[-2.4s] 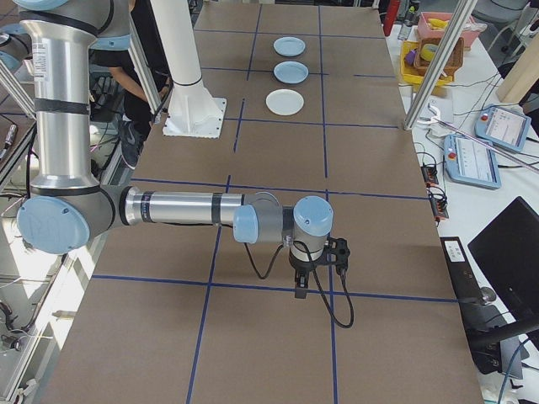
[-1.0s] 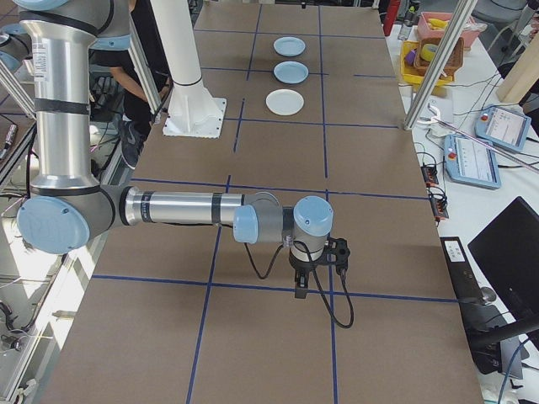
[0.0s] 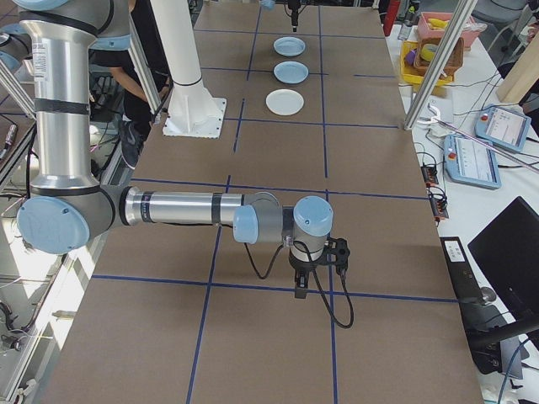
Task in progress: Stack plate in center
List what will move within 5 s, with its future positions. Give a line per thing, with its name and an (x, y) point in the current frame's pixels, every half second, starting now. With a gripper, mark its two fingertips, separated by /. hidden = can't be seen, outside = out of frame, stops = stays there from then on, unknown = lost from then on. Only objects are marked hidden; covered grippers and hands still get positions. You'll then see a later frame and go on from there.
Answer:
light blue plate: (289, 46) (289, 46) (289, 46) (289, 46) (289, 46) (288, 46) (285, 46) (289, 44) (294, 41) (298, 39) (297, 64)
left gripper: (295, 32)/(295, 29) (293, 36)/(293, 33) (291, 40)/(291, 37) (291, 40)/(291, 37) (291, 40)/(291, 38) (291, 39)/(291, 38) (288, 38)/(288, 36) (292, 36)/(292, 34) (295, 34)/(295, 33) (299, 33)/(299, 32) (296, 56)/(296, 54)

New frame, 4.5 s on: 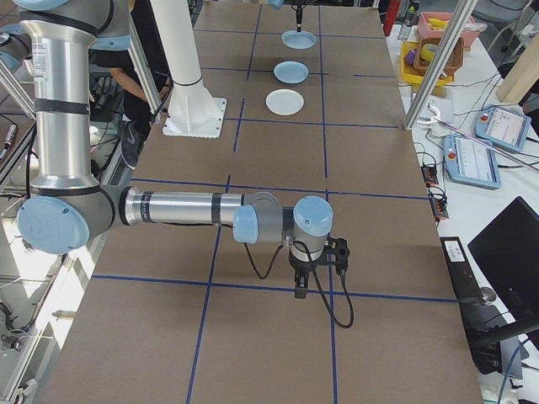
light blue plate: (298, 39) (297, 63) (296, 67) (294, 68) (293, 70) stops
left gripper: (299, 33)/(299, 31) (296, 55)/(296, 54) (295, 58)/(295, 56) (293, 58)/(293, 57) (291, 56)/(291, 54) (288, 54)/(288, 52) (286, 68)/(286, 65) (283, 84)/(283, 81) (282, 95)/(282, 91) (283, 94)/(283, 91) (284, 88)/(284, 85)

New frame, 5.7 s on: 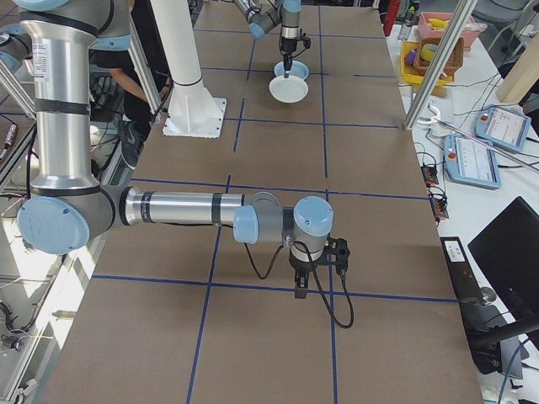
white plate: (288, 88) (289, 79) (290, 70) (291, 64) (291, 64) (291, 68) stops
left gripper: (286, 78)/(286, 77) (288, 69)/(288, 68) (291, 60)/(291, 59) (292, 53)/(292, 52) (291, 52)/(291, 50) (292, 52)/(292, 50) (294, 49)/(294, 46) (301, 37)/(301, 35) (307, 25)/(307, 23) outside outside

